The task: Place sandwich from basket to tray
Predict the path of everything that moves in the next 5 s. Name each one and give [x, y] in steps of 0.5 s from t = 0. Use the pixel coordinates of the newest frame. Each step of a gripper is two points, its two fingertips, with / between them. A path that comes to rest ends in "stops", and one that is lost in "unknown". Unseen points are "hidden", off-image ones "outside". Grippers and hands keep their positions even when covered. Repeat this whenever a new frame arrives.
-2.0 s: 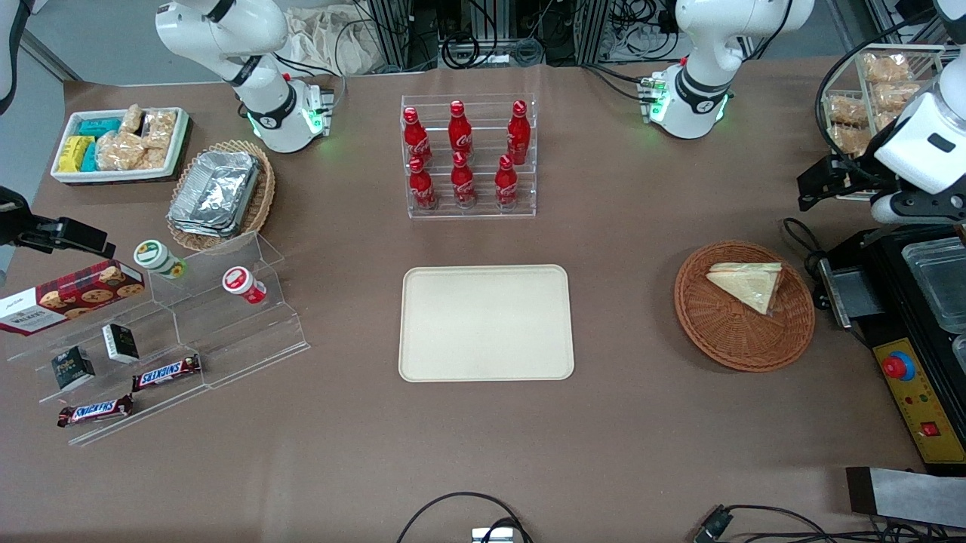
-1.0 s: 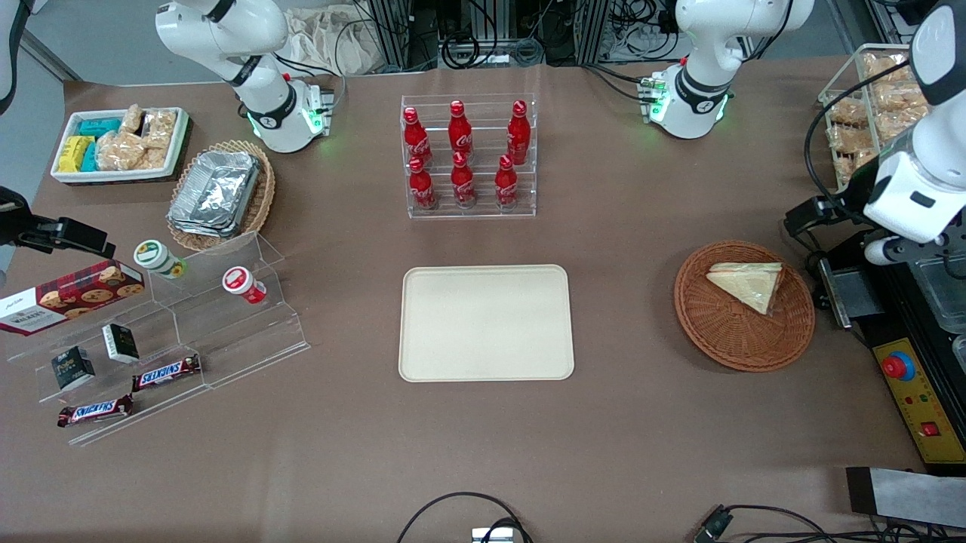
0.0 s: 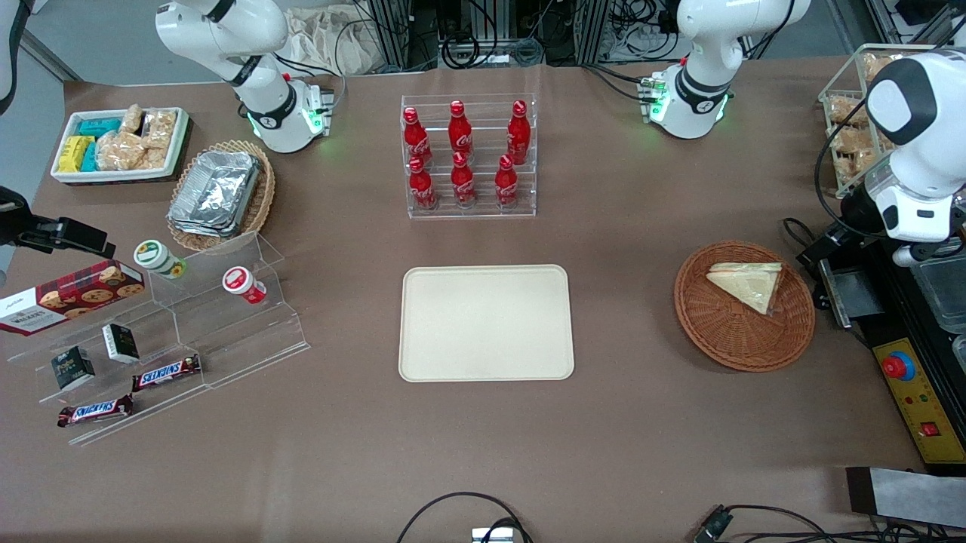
triangular sandwich: [749, 284] [749, 284] [749, 284] [749, 284] [749, 284] [749, 284] [748, 284] [743, 288] [746, 286] [747, 268] [732, 263]
gripper: [802, 260]/[830, 234] [784, 265]/[808, 239] [777, 270]/[799, 245] [775, 275]/[796, 250] [769, 283]/[788, 257] [759, 289]/[778, 263] [749, 294]/[768, 269] [749, 291]/[758, 279] [753, 288]/[759, 282] [757, 266]/[762, 264] [737, 257]/[743, 257]

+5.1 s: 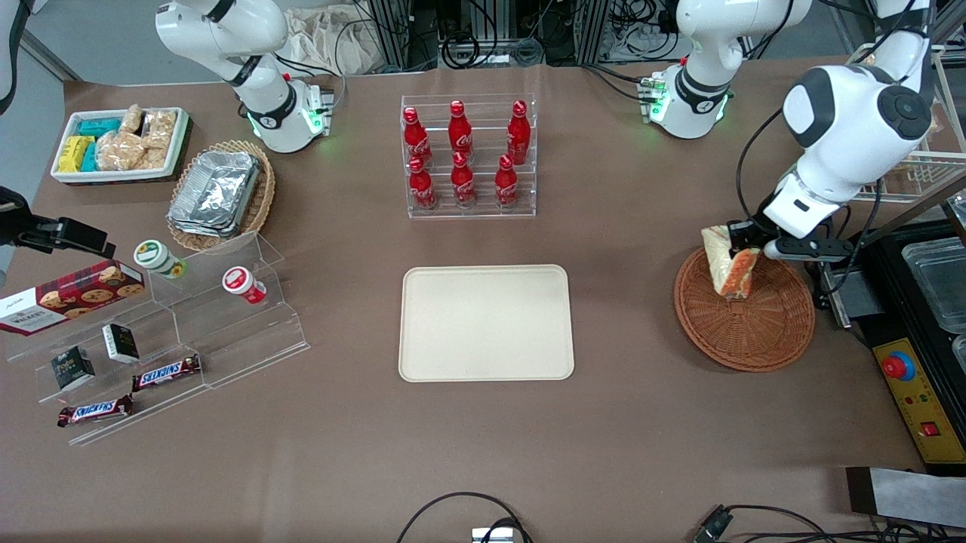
triangular sandwich: [730, 262] [689, 255] [629, 260] [590, 276] [561, 292] [544, 304] stops
gripper: [734, 256]/[741, 256] [697, 243]/[705, 244] [624, 247]/[632, 248] [580, 266]/[590, 267] [552, 280]/[562, 282] [540, 295]/[549, 296] [532, 303]/[541, 304] [534, 309]/[544, 309] [526, 308]/[547, 309] [518, 310]/[558, 311] [527, 320]/[568, 319]

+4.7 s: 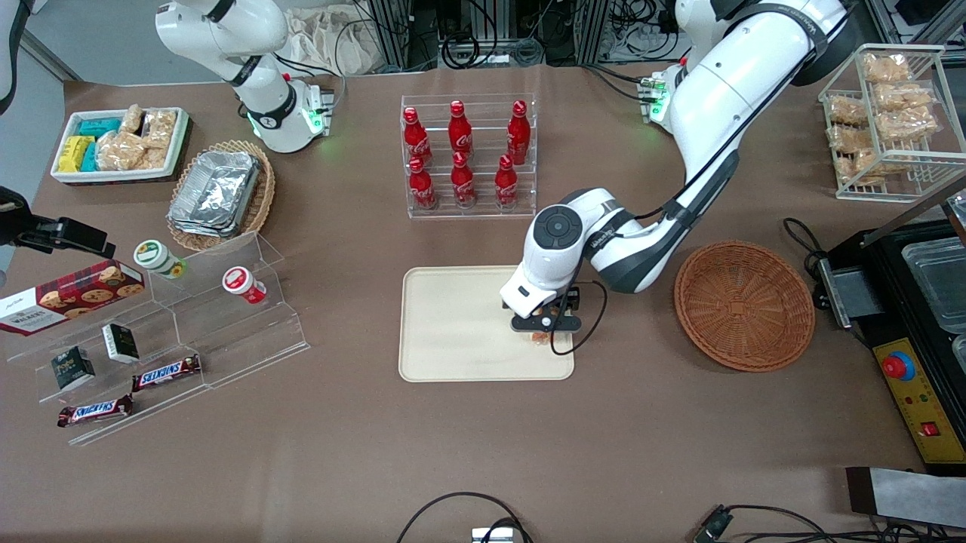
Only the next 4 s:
gripper: [518, 312]/[558, 312] [532, 325]/[575, 322] [550, 333]/[596, 326] [587, 341]/[635, 328] [621, 340]/[671, 326] [686, 323]/[740, 313] [745, 296]/[803, 290] [812, 249]/[877, 247] [829, 202]/[899, 202]

